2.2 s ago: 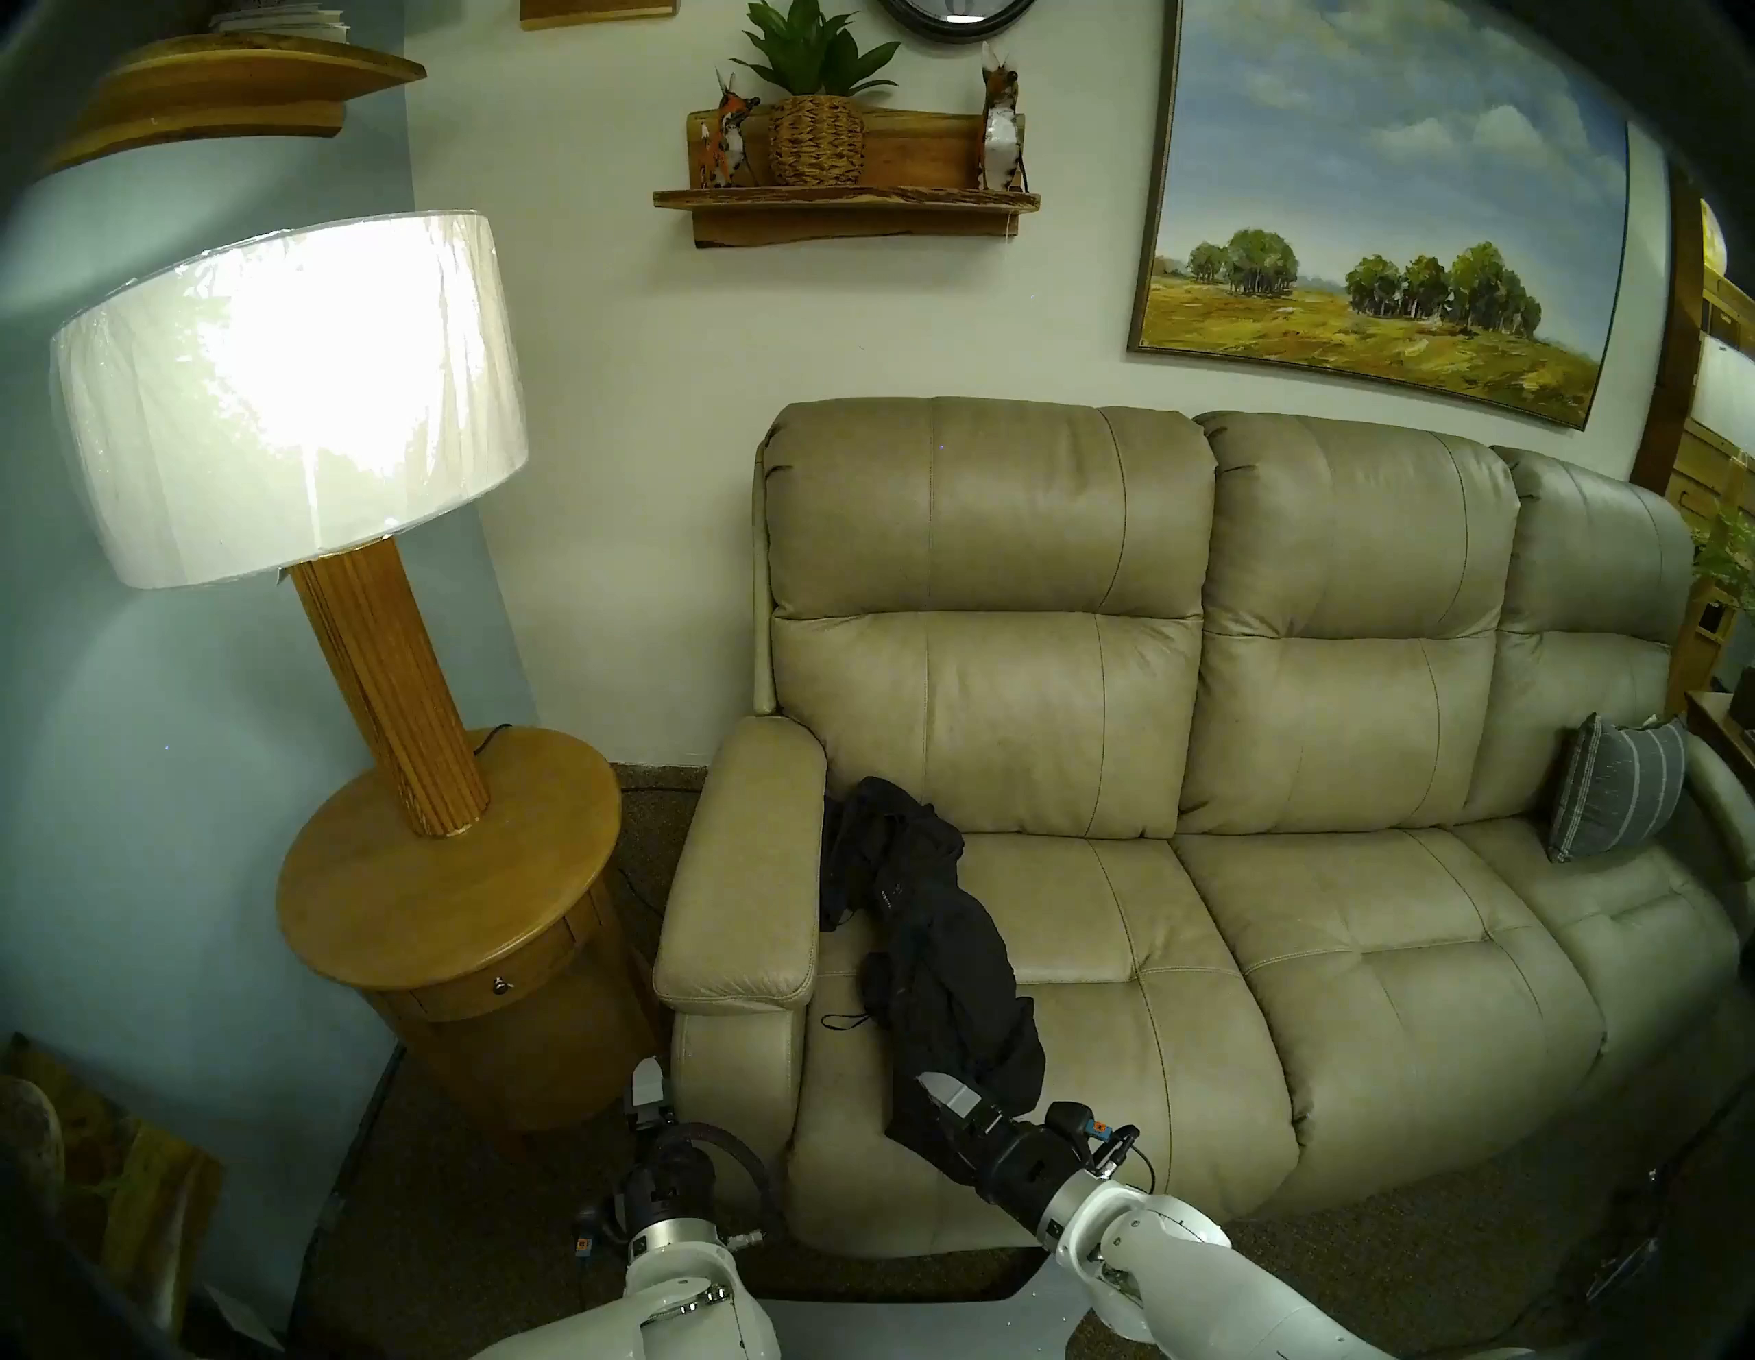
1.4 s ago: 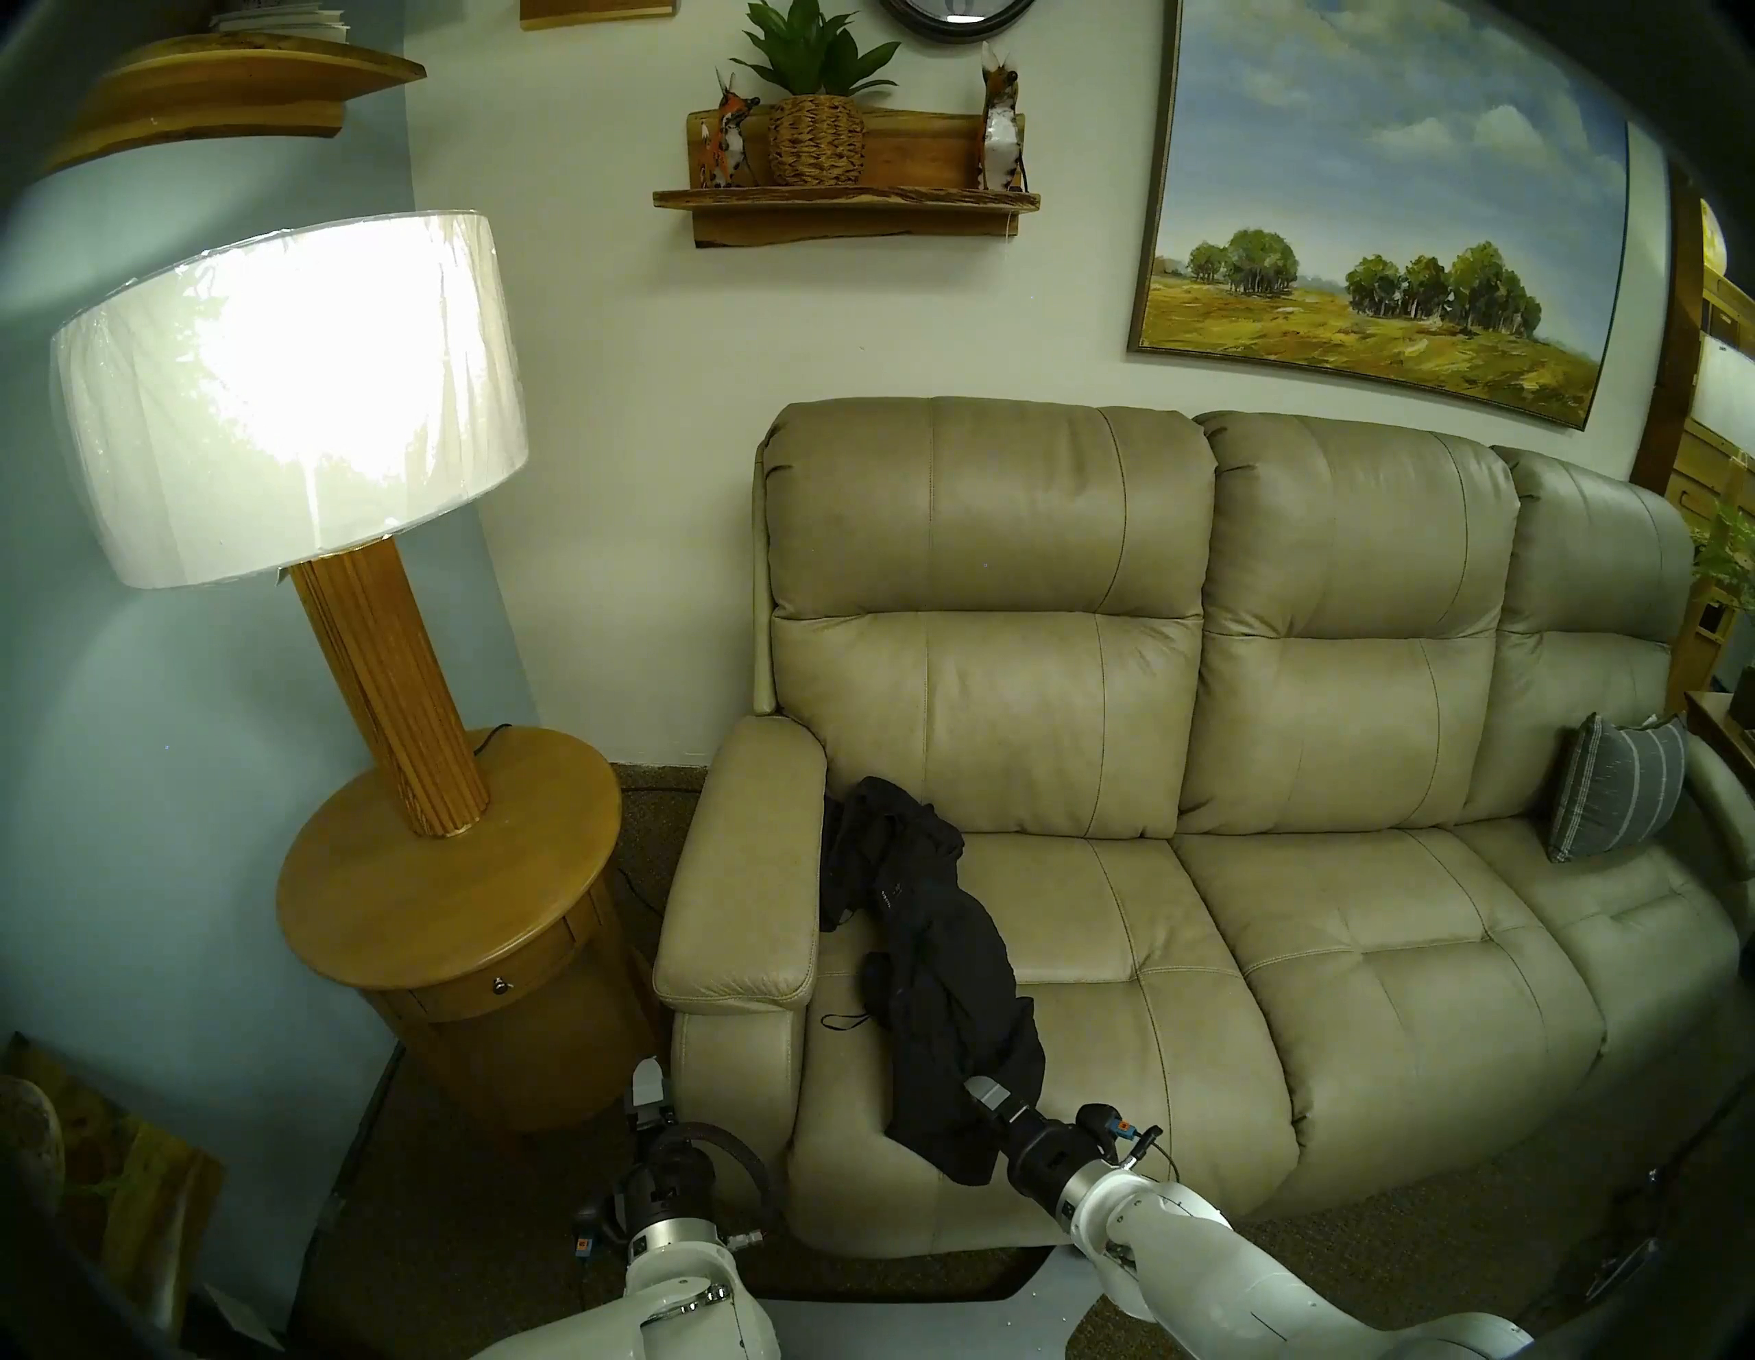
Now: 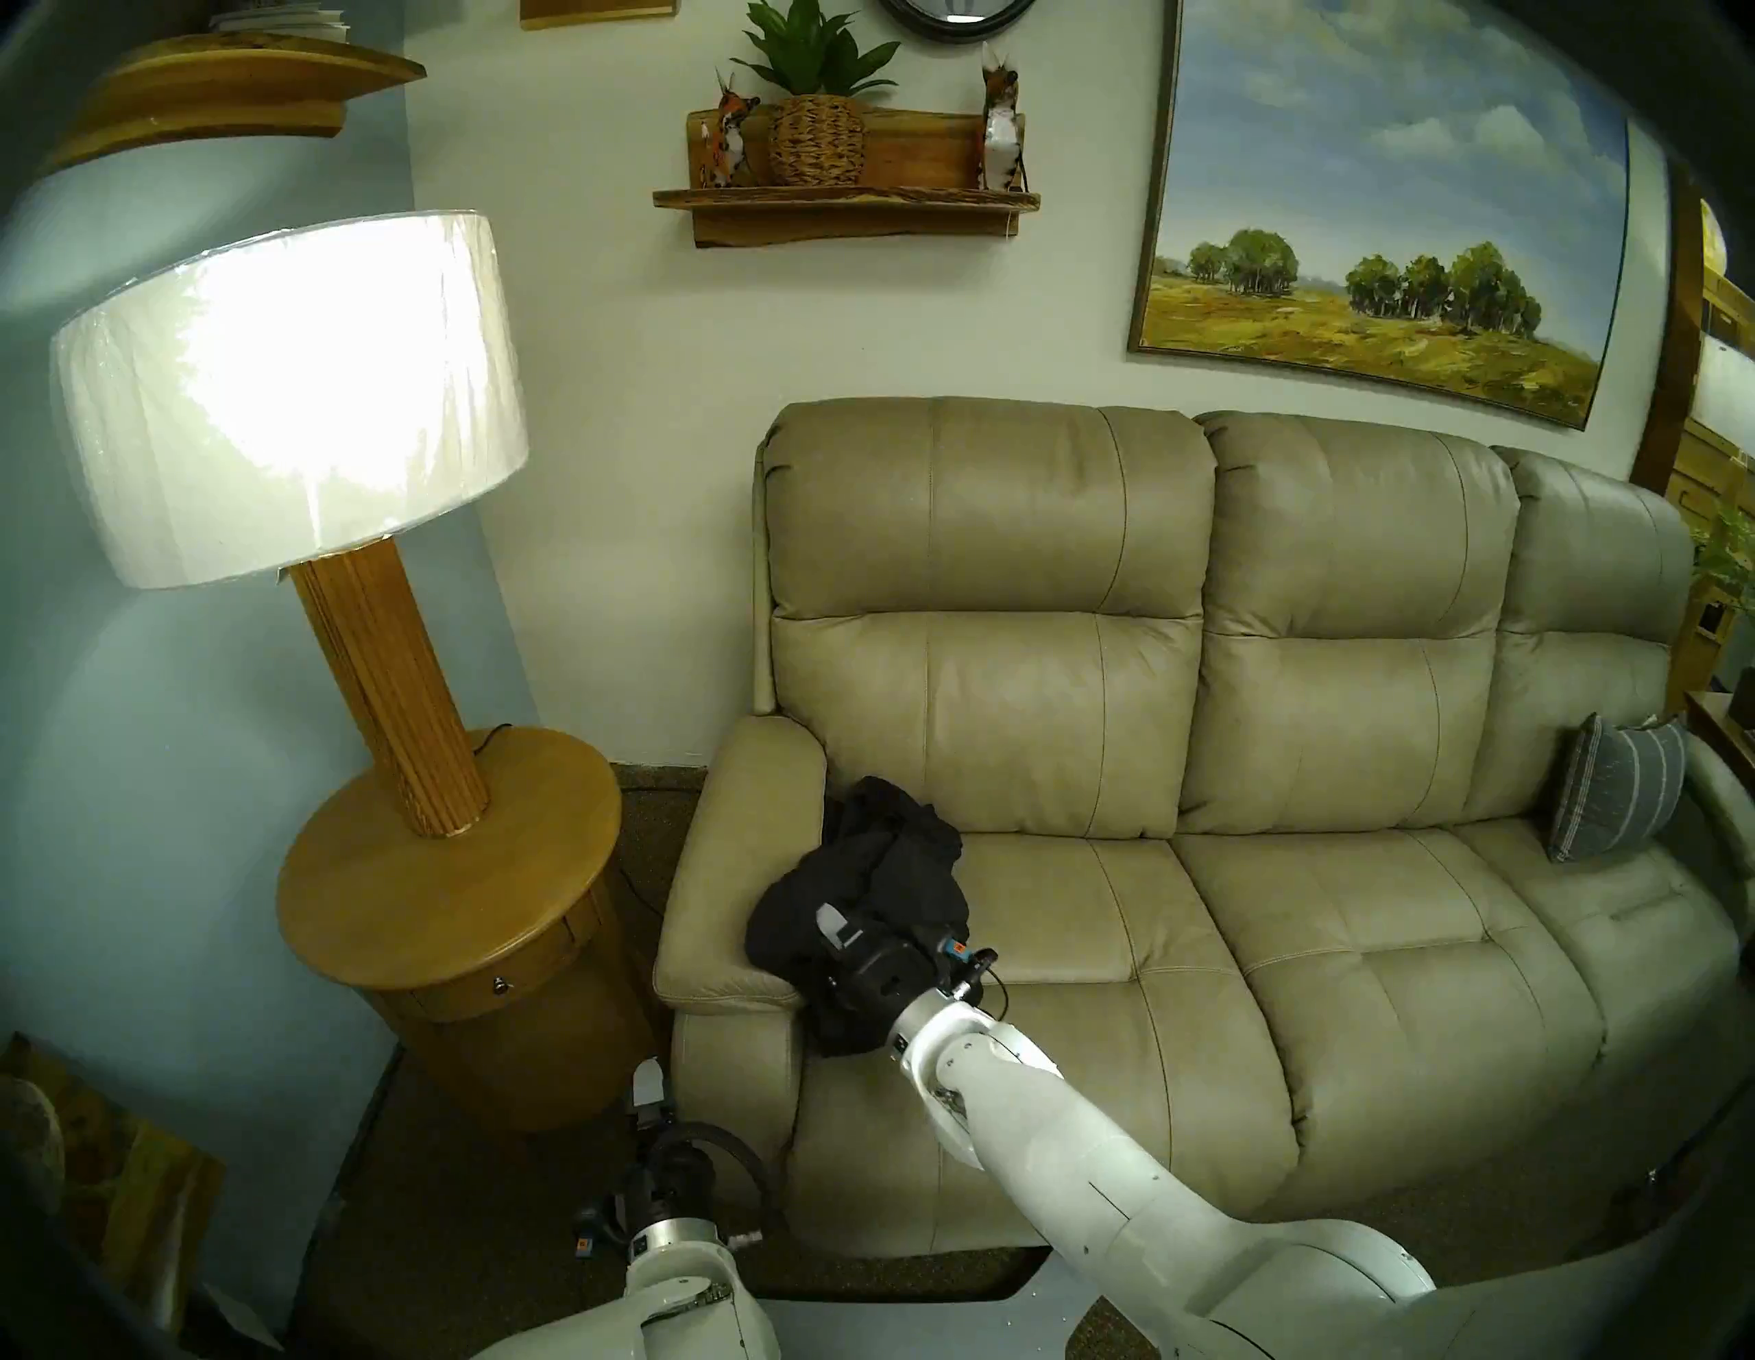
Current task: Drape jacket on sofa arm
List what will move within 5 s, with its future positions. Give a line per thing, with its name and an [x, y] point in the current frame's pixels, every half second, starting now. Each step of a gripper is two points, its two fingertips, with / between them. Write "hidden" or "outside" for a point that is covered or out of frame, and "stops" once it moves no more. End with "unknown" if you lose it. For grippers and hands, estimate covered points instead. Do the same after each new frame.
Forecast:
black jacket: [864, 913] [803, 908] [795, 924] [808, 933] [828, 938] [852, 951] [861, 962] [863, 965] [868, 965] stops
robot's left gripper: [665, 1119]/[650, 1062] [665, 1120]/[650, 1063] [665, 1120]/[650, 1063] [665, 1119]/[650, 1062] [665, 1119]/[649, 1062] [664, 1119]/[649, 1062] [664, 1119]/[649, 1062] [695, 1097]/[679, 1042] [749, 1040]/[732, 986] [791, 1027]/[762, 975] [829, 1012]/[795, 960]
robot's right gripper: [816, 911]/[814, 908] [685, 901]/[683, 899] [636, 933]/[632, 932] [685, 925]/[631, 899] [752, 855]/[709, 820] [823, 941]/[777, 908] [848, 989]/[805, 954] [853, 1015]/[813, 979] [871, 1019]/[828, 984] [898, 1024]/[855, 986] [928, 1018]/[887, 977]

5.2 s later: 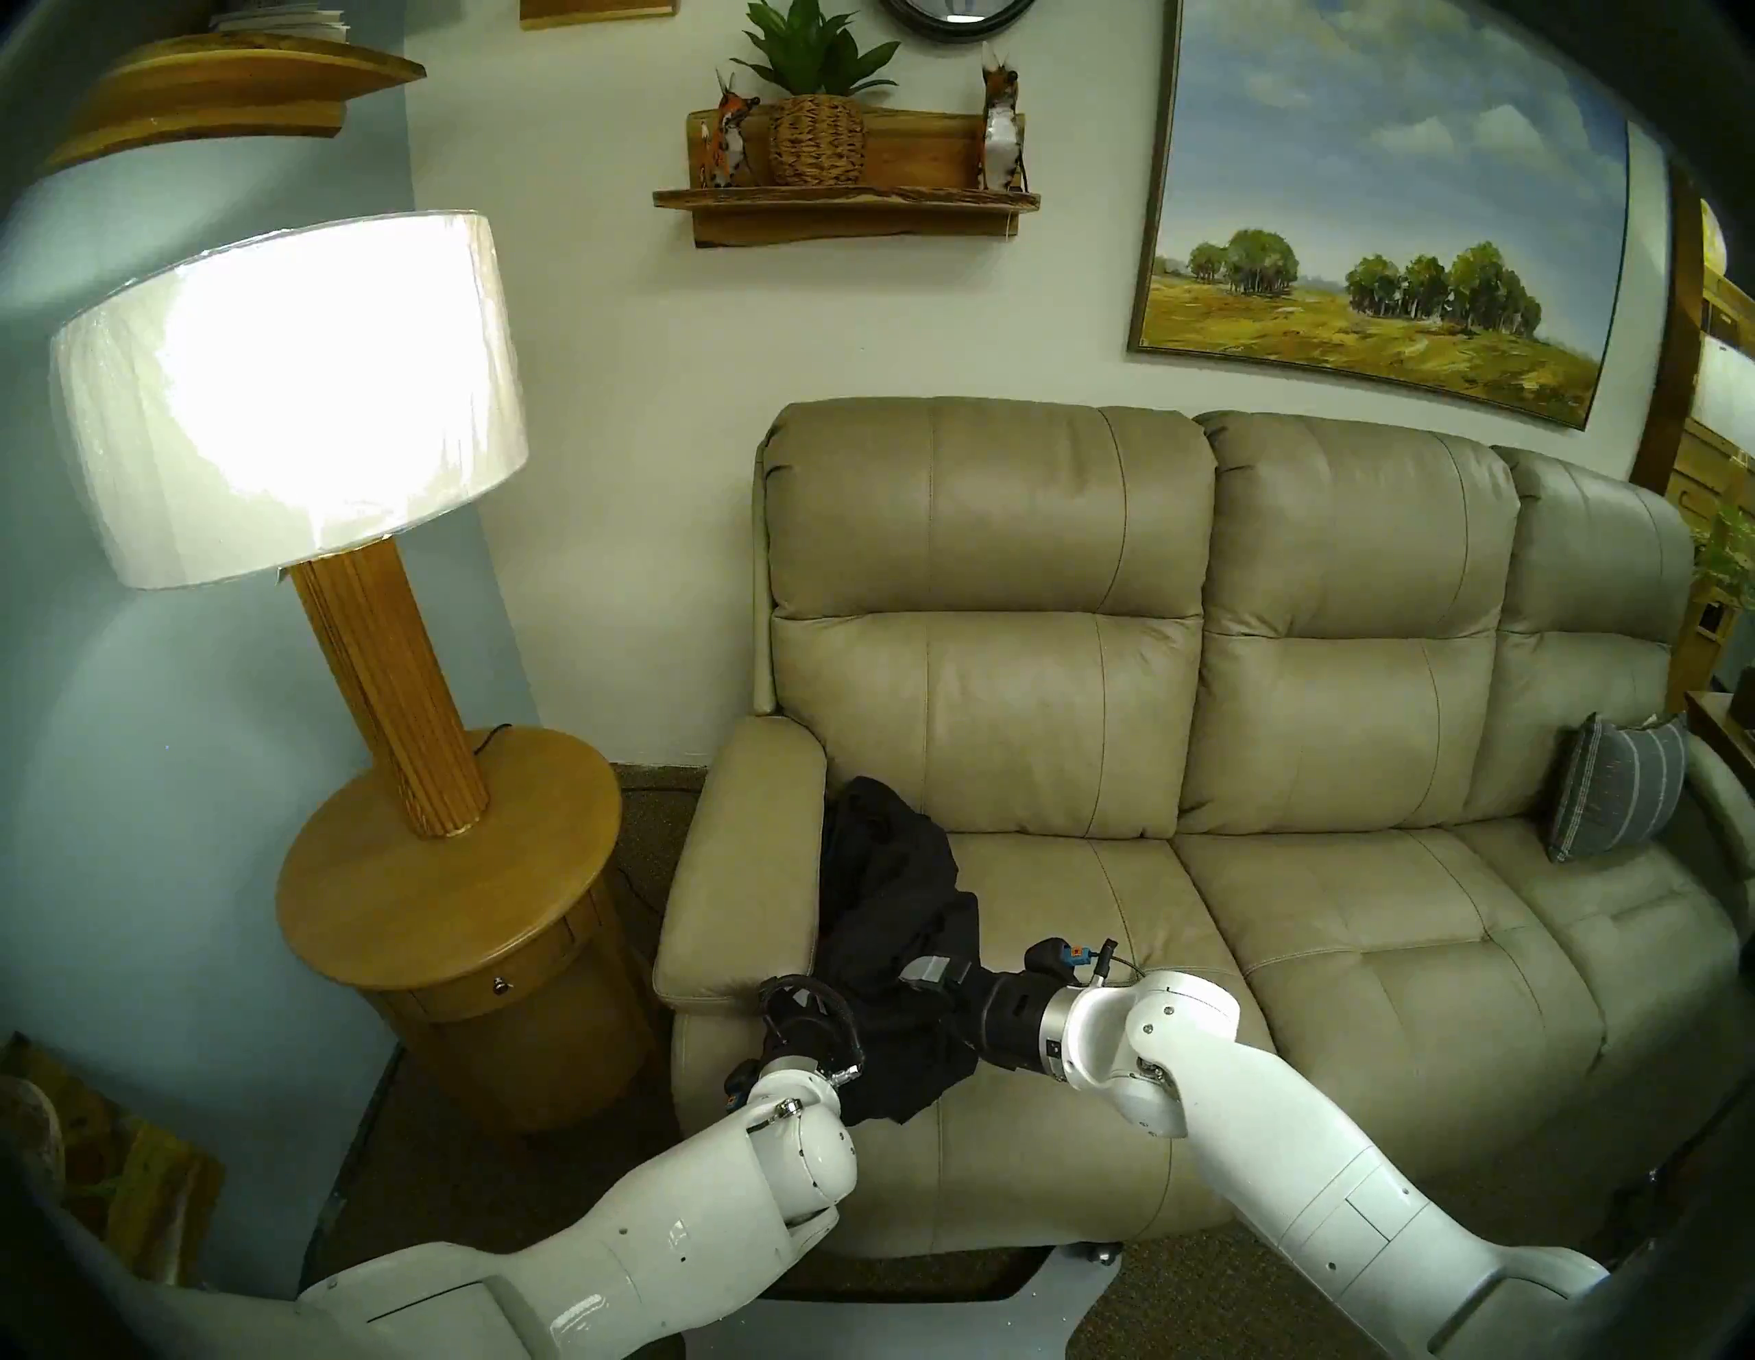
black jacket: [880, 960] [882, 957] [883, 954] [885, 954] [886, 954] [886, 954] [887, 949] [893, 935] [874, 926] [850, 917] [812, 918]
robot's left gripper: [820, 1001]/[806, 977] [802, 942]/[801, 940] [738, 861]/[737, 859] [807, 948]/[805, 944] [840, 1048]/[817, 984] [831, 1051]/[811, 987] [850, 1033]/[826, 973] [864, 997]/[837, 939] [854, 905]/[851, 899] [761, 804]/[757, 799] [623, 820]/[618, 815]
robot's right gripper: [938, 1017]/[898, 975] [956, 1025]/[918, 982] [962, 1054]/[925, 1009] [971, 1054]/[935, 1008] [990, 1037]/[954, 992] [1050, 1017]/[1019, 971] [1056, 1023]/[1027, 976] [1065, 1030]/[1036, 982] [1056, 1032]/[1028, 984] [1045, 1042]/[1016, 994] [1036, 1053]/[1007, 1006]

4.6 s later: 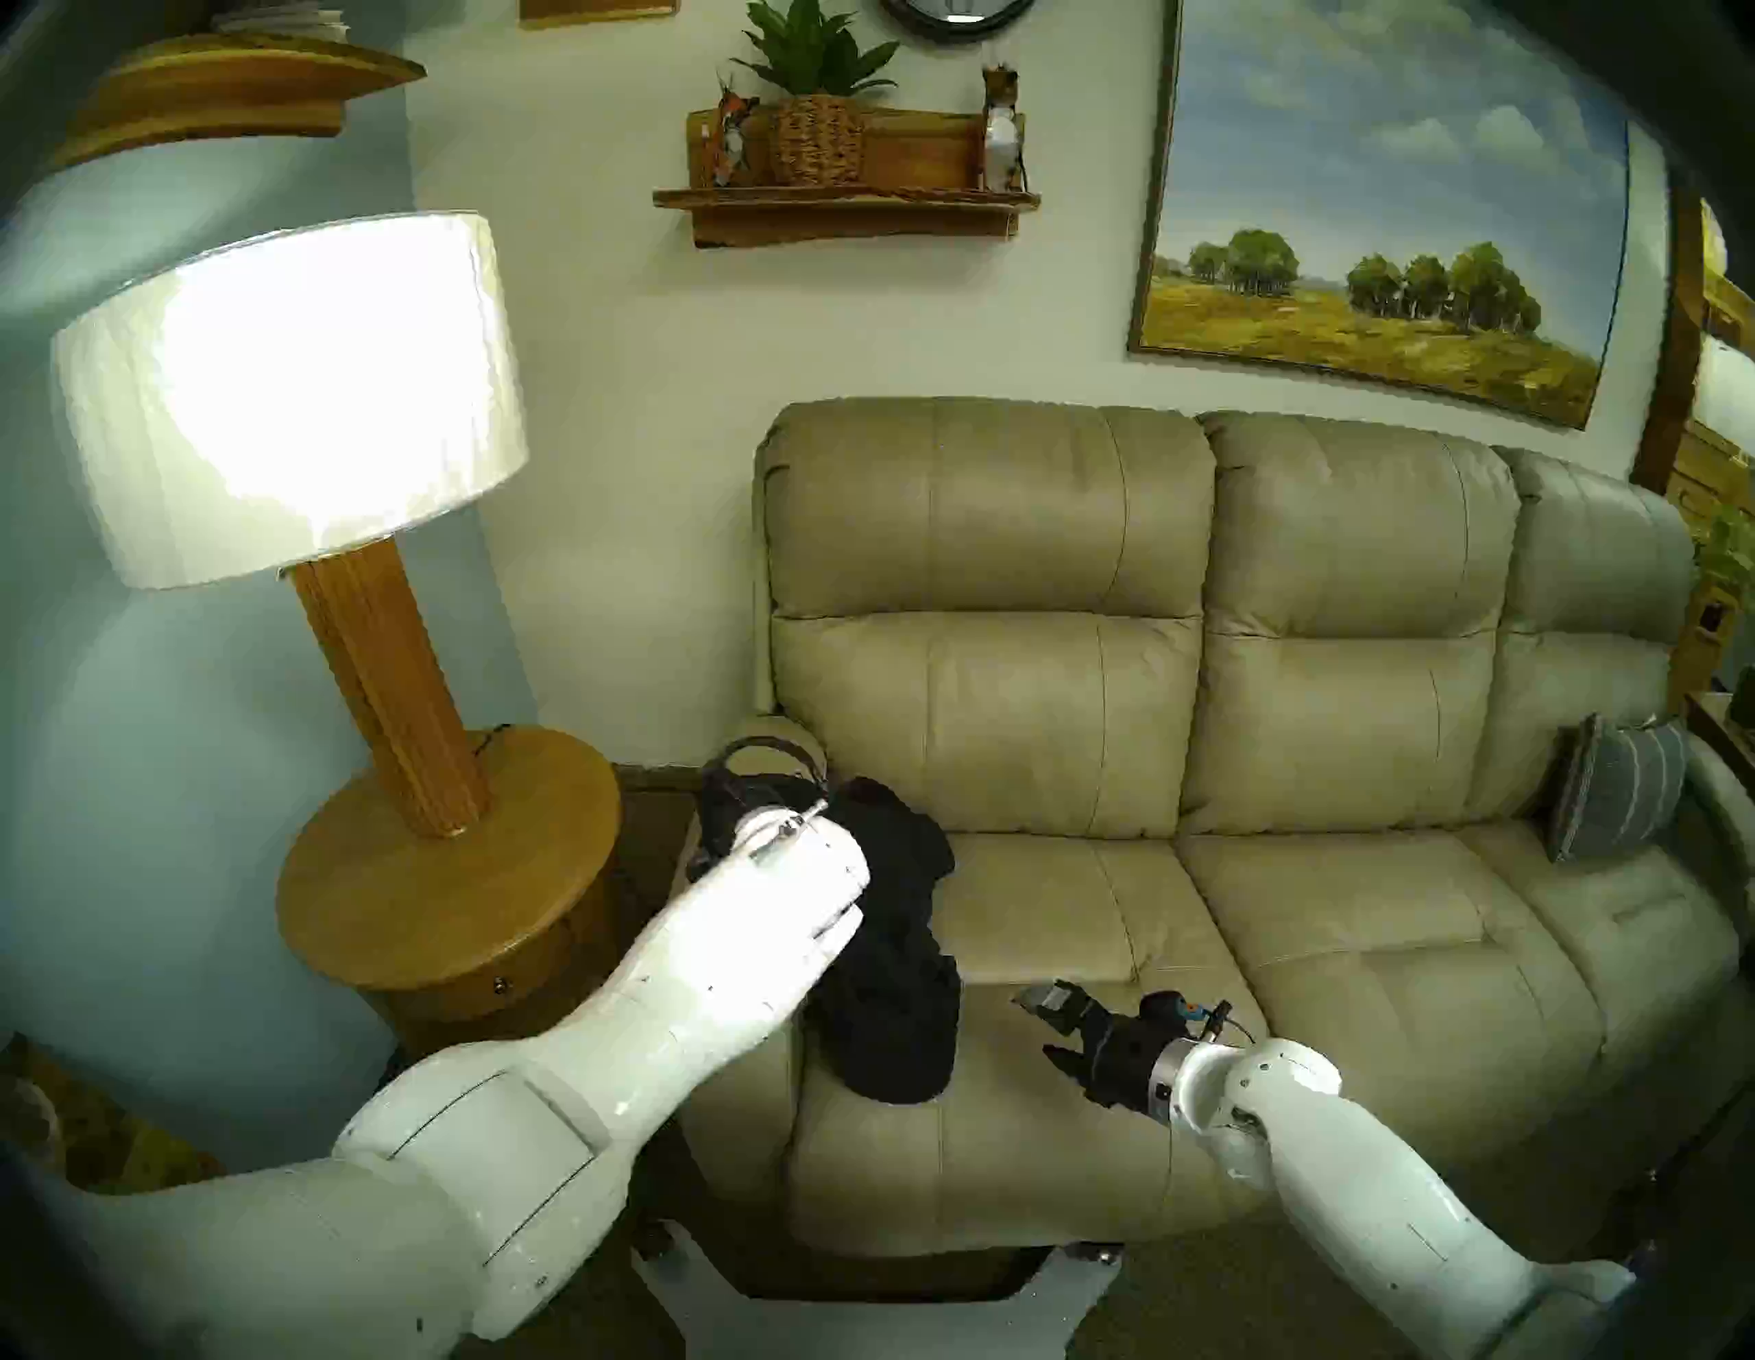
black jacket: [845, 916] [803, 919] [790, 924] [779, 930] [773, 936] stops
robot's left gripper: [734, 797]/[729, 792] [606, 835]/[601, 830] [565, 901]/[560, 896] [540, 963]/[535, 959] [559, 970]/[523, 932] [622, 990]/[587, 941] [698, 1023]/[671, 970] [743, 959]/[719, 909] [722, 943]/[687, 895] [721, 933]/[682, 878] [722, 953]/[689, 894]
robot's right gripper: [1042, 1044]/[1014, 997] [1034, 1056]/[1005, 1009] [1026, 1069]/[995, 1023] [1020, 1086]/[990, 1041] stops

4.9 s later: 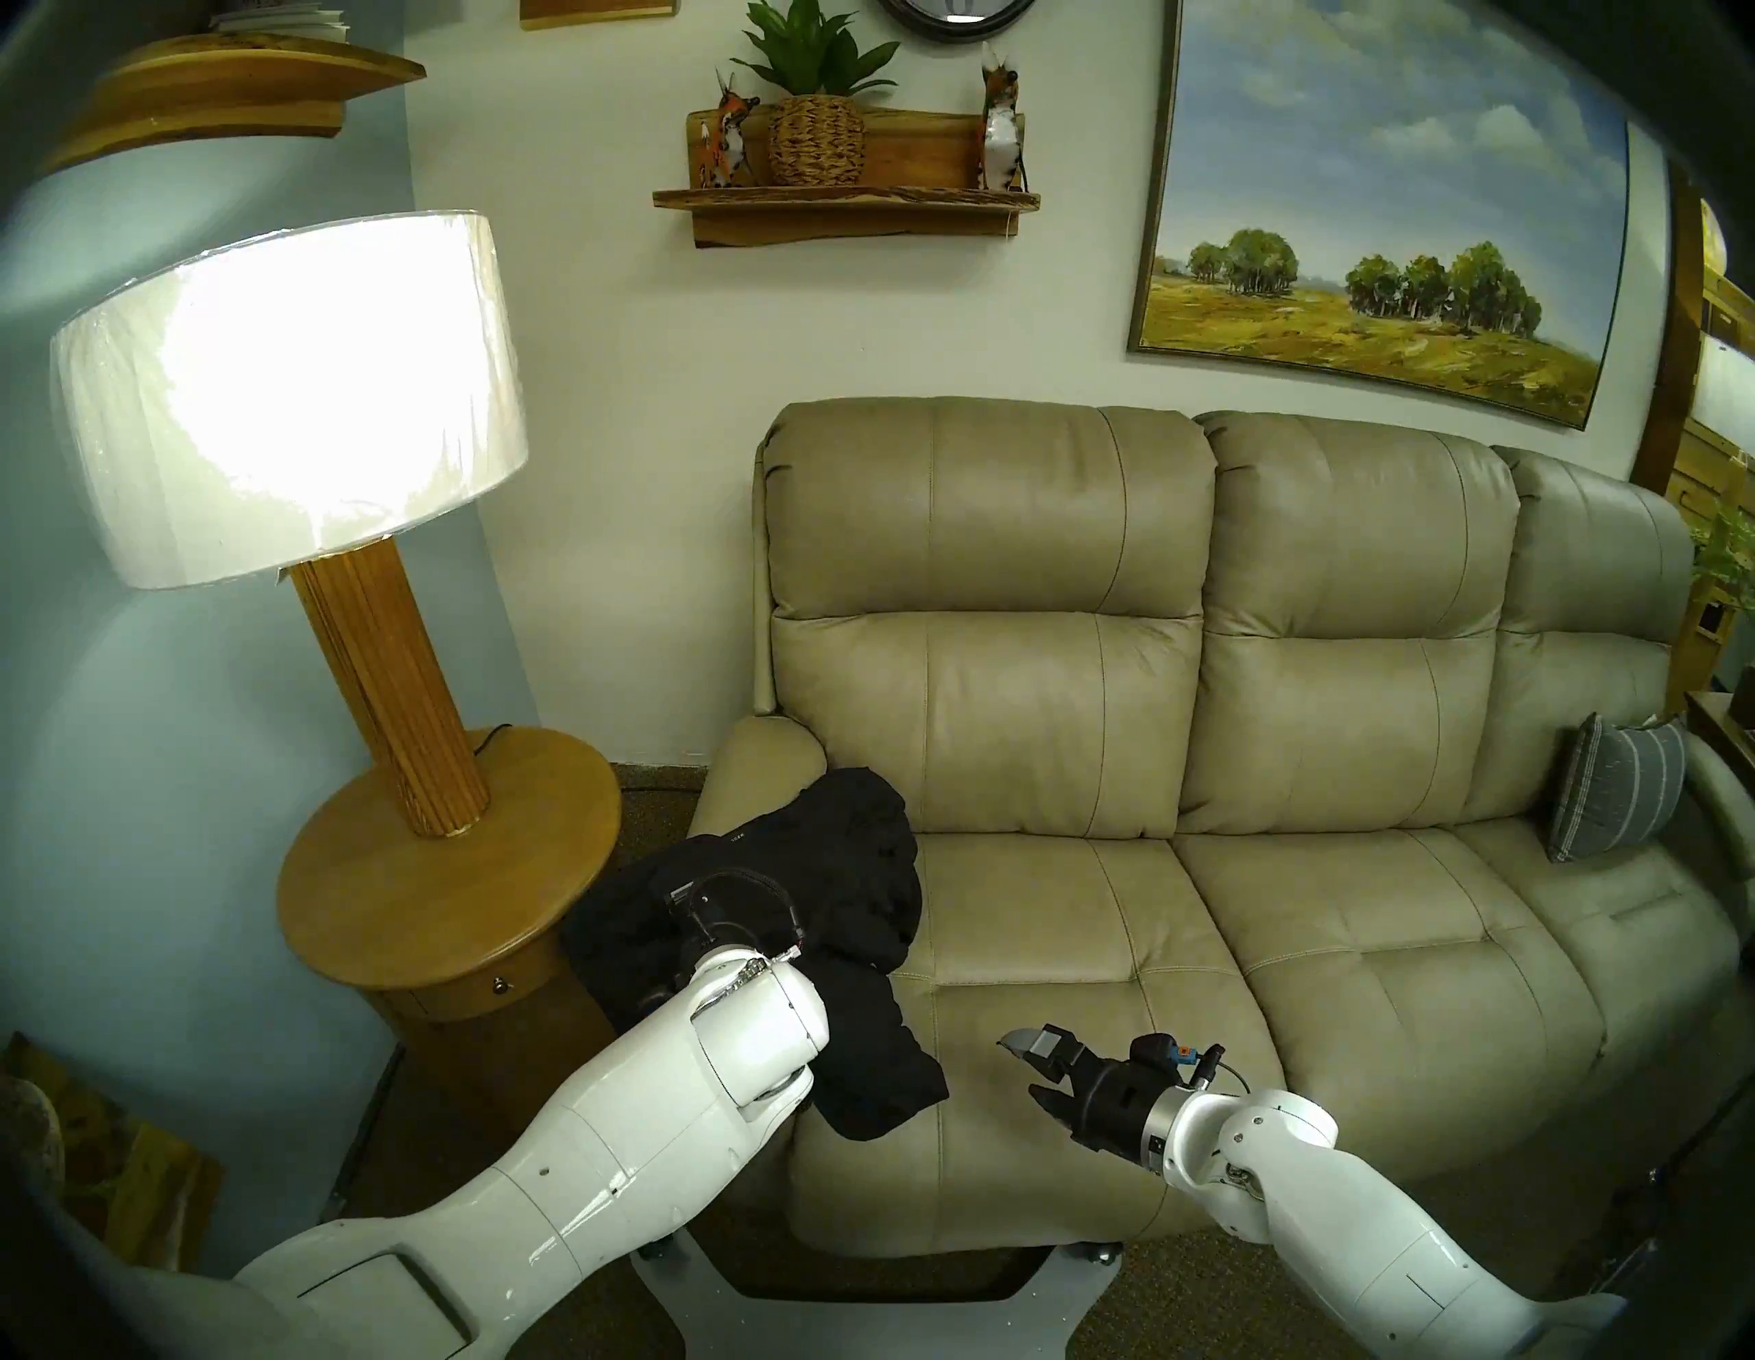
black jacket: [768, 943] [762, 927] [757, 919] [757, 908] [757, 903] [759, 908] [759, 913] [758, 918] [757, 927] stops
robot's left gripper: [721, 959]/[688, 899] [704, 875]/[702, 872] [690, 857]/[689, 855] [667, 840]/[665, 837] [648, 822]/[647, 819] [679, 844]/[648, 789] [678, 840]/[651, 784] [675, 834]/[650, 777] [725, 889]/[705, 831] [750, 884]/[732, 827] [764, 922]/[749, 865]

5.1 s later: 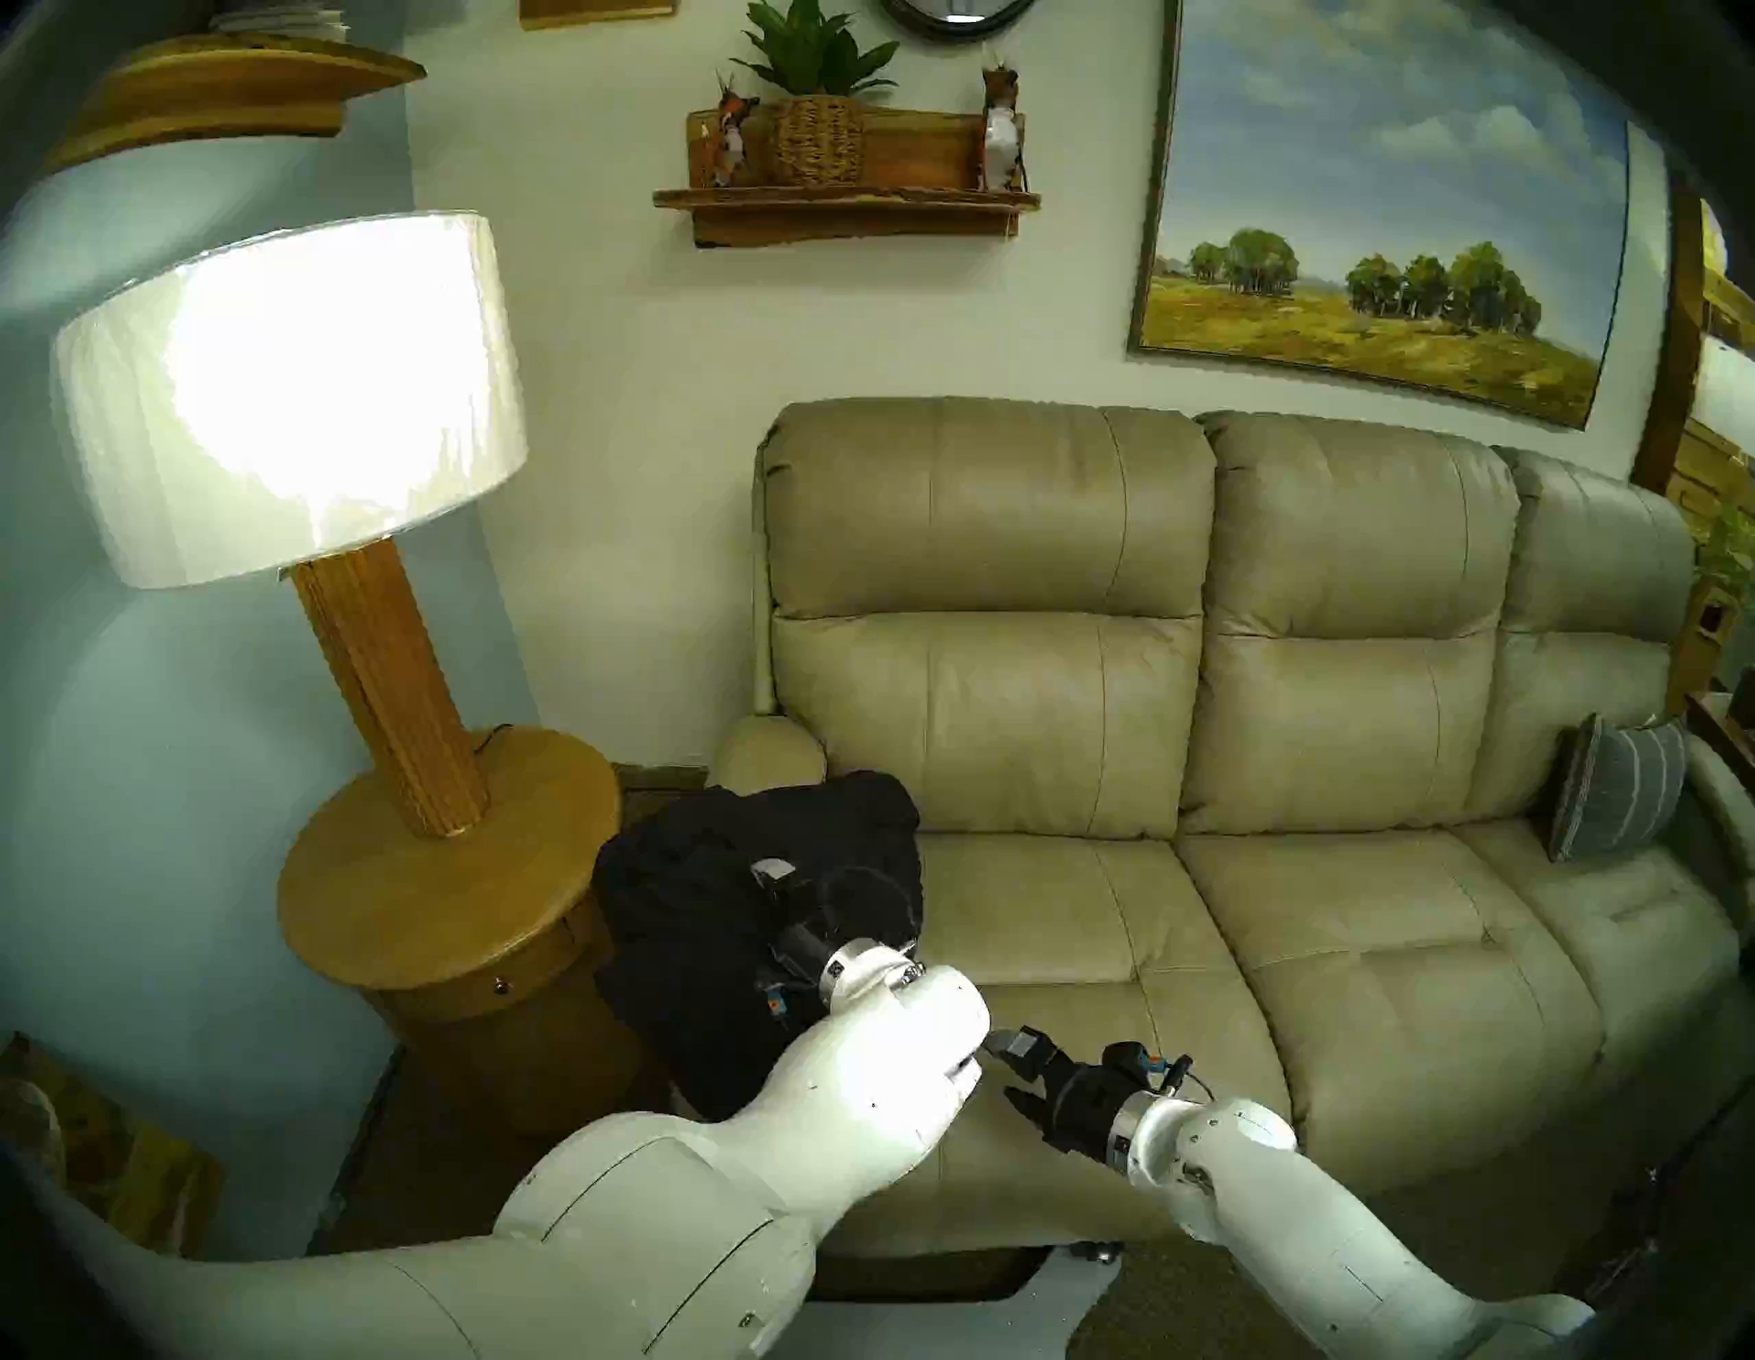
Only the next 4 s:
robot's left gripper: [767, 926]/[752, 870] [784, 911]/[774, 855] [804, 903]/[795, 847] [816, 935]/[808, 880] [842, 977]/[838, 922] [831, 1021]/[831, 965] [825, 1031]/[826, 976] [830, 1029]/[832, 974] [806, 1039]/[808, 984]

